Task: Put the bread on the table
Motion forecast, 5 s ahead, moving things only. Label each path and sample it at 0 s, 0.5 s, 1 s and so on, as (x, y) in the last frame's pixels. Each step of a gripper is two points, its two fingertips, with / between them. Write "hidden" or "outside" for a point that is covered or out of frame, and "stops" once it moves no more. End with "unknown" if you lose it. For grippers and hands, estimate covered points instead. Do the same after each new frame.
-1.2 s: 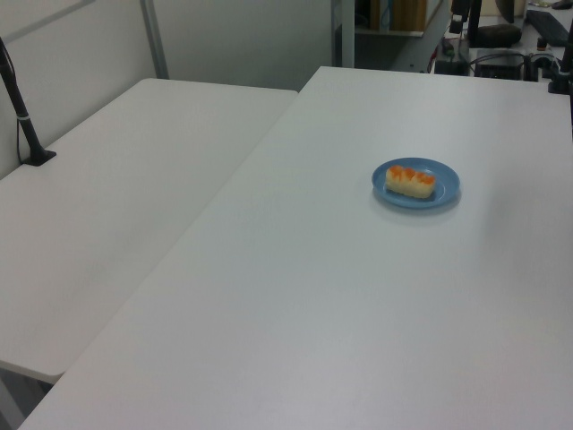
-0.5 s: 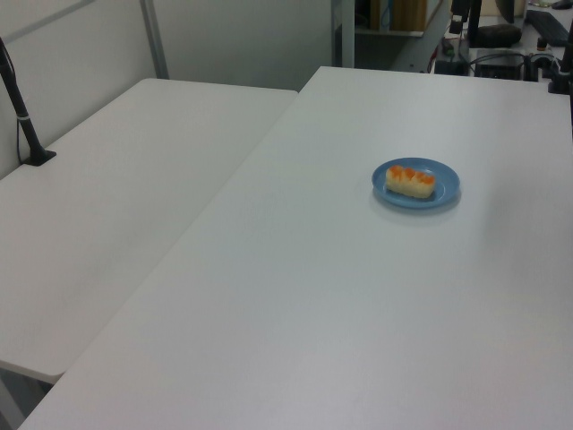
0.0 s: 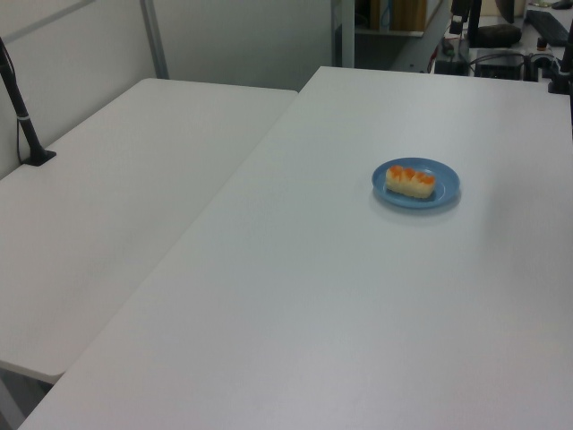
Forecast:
bread roll with orange top: (410, 182) (410, 182) (410, 182) (410, 182) (410, 182) (410, 182) (403, 173) (380, 140) (348, 151) (340, 161) (339, 164)
gripper: (463, 21)/(456, 34) (461, 24)/(456, 39) (451, 49)/(446, 66) (439, 100)/(431, 118) (425, 145)/(416, 165) (417, 165)/(406, 185) (411, 178)/(408, 183) (383, 134)/(380, 137) (346, 147)/(344, 151) (344, 154)/(337, 166) (359, 118)/(346, 135)

